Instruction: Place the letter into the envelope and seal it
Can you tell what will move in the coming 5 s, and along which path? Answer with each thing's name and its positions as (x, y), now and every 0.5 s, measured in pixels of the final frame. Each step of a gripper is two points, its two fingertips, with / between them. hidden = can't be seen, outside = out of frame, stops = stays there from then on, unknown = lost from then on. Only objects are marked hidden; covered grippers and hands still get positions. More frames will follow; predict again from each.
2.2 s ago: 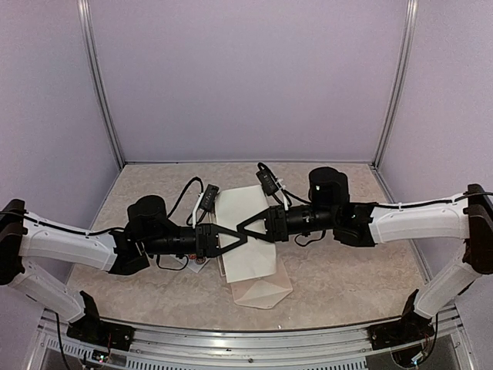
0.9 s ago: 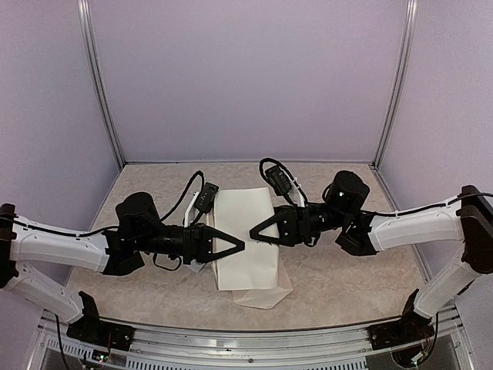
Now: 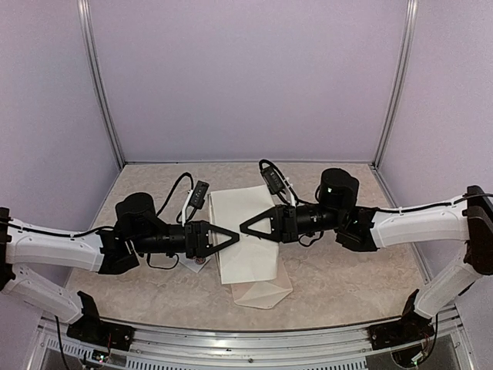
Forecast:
folded cream letter: (245, 234) (245, 234) (245, 233) (241, 234) (238, 233) (233, 229) (228, 226) (226, 224) (228, 229) (235, 240) (236, 243)
robot's left gripper: (236, 235)/(238, 237) (234, 235)/(236, 236) (237, 238)/(238, 239) (239, 240)/(239, 240) (235, 239)/(235, 239) (231, 234)/(231, 234) (226, 229)/(226, 229) (223, 227)/(223, 227) (223, 231)/(223, 231) (233, 243)/(233, 243) (234, 248)/(234, 248)
robot's right gripper: (241, 227)/(241, 227) (243, 230)/(243, 229) (240, 227)/(241, 226) (235, 229)/(236, 228) (247, 228)/(249, 225) (254, 229)/(252, 227) (257, 240)/(255, 238) (259, 253)/(258, 251) (259, 252)/(258, 248) (255, 220)/(254, 219) (254, 213)/(254, 213)

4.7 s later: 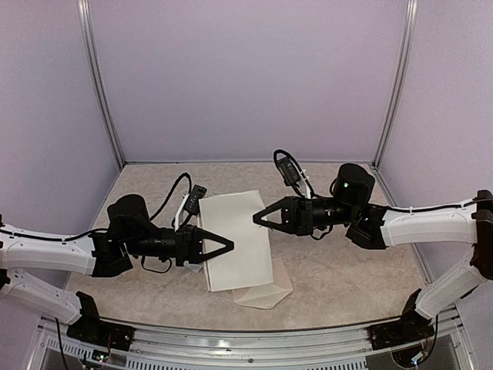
folded cream letter: (235, 241) (237, 244) (238, 245) (244, 250) (250, 256) (246, 247) (233, 205) (229, 191) (238, 206) (250, 240) (251, 251)
robot's left gripper: (233, 245)/(233, 245) (234, 249)/(234, 249) (235, 251)/(235, 251) (226, 235)/(232, 243) (226, 207)/(239, 224) (239, 239)/(240, 240) (202, 190)/(202, 191) (197, 188)/(198, 188) (184, 189)/(198, 195) (210, 214)/(222, 231) (226, 234)/(230, 243)
robot's right gripper: (254, 218)/(254, 218) (255, 210)/(255, 209) (258, 199)/(258, 199) (259, 206)/(259, 206) (259, 220)/(259, 220) (255, 226)/(254, 217) (278, 214)/(279, 207) (259, 206)/(254, 200) (262, 205)/(262, 205) (272, 237)/(272, 237) (272, 246)/(272, 246)

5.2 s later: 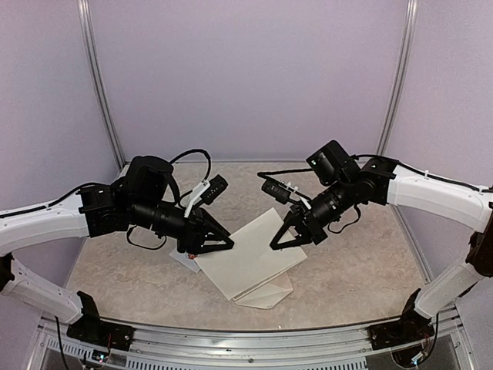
folded cream letter: (251, 254) (252, 255) (252, 255) (250, 255) (243, 253) (237, 255) (235, 259) (238, 259) (248, 256) (246, 260) (240, 266)
robot's left gripper: (229, 237)/(233, 245) (235, 241)/(237, 244) (237, 243)/(237, 244) (236, 244)/(236, 244) (233, 232)/(233, 232) (233, 230)/(233, 230) (231, 231)/(231, 232) (229, 239)/(229, 239) (229, 243)/(229, 243) (230, 237)/(230, 238) (230, 236)/(230, 236)
robot's right gripper: (272, 247)/(272, 247) (272, 248)/(272, 248) (272, 246)/(272, 246) (270, 239)/(269, 225) (258, 250)/(253, 239) (233, 263)/(230, 254) (228, 254)/(223, 246) (242, 233)/(238, 224) (261, 219)/(259, 213) (255, 248)/(248, 240) (242, 255)/(237, 250)

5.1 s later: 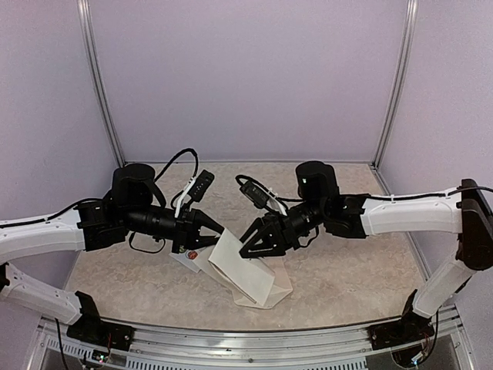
folded cream letter: (239, 267) (234, 267) (234, 266) (234, 266) (232, 265) (230, 264) (227, 262) (221, 256) (219, 254) (220, 252) (225, 254)
robot's left gripper: (230, 236)/(230, 236) (230, 236)/(230, 236) (223, 221)/(225, 232) (234, 231)/(236, 238) (236, 235)/(236, 236) (234, 235)/(234, 235) (221, 230)/(221, 231) (212, 225)/(212, 225) (207, 221)/(207, 221) (206, 213)/(207, 222) (231, 236)/(231, 237)
robot's right gripper: (241, 255)/(236, 250) (234, 261)/(234, 260) (234, 260)/(234, 260) (233, 259)/(233, 259) (234, 259)/(232, 257) (230, 251)/(230, 251) (236, 249)/(236, 249) (245, 254)/(245, 254) (251, 264)/(251, 264) (255, 260)/(255, 260) (257, 260)/(257, 259)

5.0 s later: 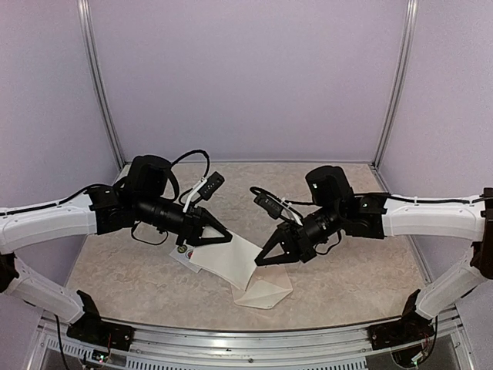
folded cream letter: (226, 257) (221, 204) (211, 172) (235, 172) (282, 179) (315, 199) (318, 201) (318, 201) (316, 202) (312, 205) (292, 228)
pale pink envelope: (260, 282) (260, 282) (260, 282) (260, 282) (260, 282) (260, 282) (259, 282) (258, 282) (253, 280) (240, 274) (232, 277)
robot's left gripper: (230, 236)/(230, 237) (212, 189)/(212, 189) (192, 158)/(192, 158) (203, 175)/(212, 177) (254, 219)/(272, 225) (278, 254)/(294, 261) (263, 253)/(281, 260) (257, 251)/(275, 259) (274, 261)/(291, 270) (242, 249)/(264, 254) (219, 252)/(245, 254)
robot's right gripper: (257, 261)/(257, 261) (258, 218)/(265, 211) (225, 190)/(222, 186) (230, 179)/(230, 179) (294, 198)/(294, 198) (319, 201)/(319, 201) (322, 203)/(322, 203) (321, 204)/(321, 204) (320, 203)/(320, 203) (315, 206)/(315, 206) (296, 228)/(296, 228)

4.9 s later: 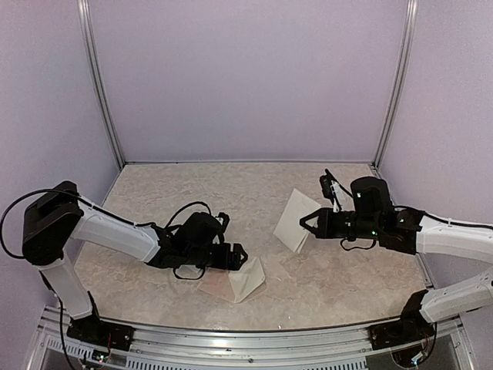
folded cream letter: (297, 220) (276, 253) (264, 274) (264, 283) (264, 285) (263, 285) (267, 286) (268, 287) (265, 286) stops
pale pink envelope: (233, 277) (232, 277) (232, 277) (234, 277) (237, 278) (239, 278) (239, 279) (242, 279) stops
robot's left gripper: (221, 254)/(246, 257) (207, 266)/(227, 267) (199, 273)/(218, 272) (206, 273)/(222, 271) (214, 276)/(217, 276) (216, 277)/(217, 277) (214, 276)/(214, 276) (219, 275)/(219, 275) (220, 276)/(220, 276) (220, 277)/(222, 277) (220, 277)/(229, 279)
robot's right gripper: (301, 221)/(301, 221) (278, 253)/(278, 253) (268, 273)/(268, 273) (276, 283)/(276, 283) (274, 284)/(274, 284) (272, 284)/(272, 284) (277, 285)/(277, 285) (276, 286)/(276, 286) (273, 284)/(273, 284) stops

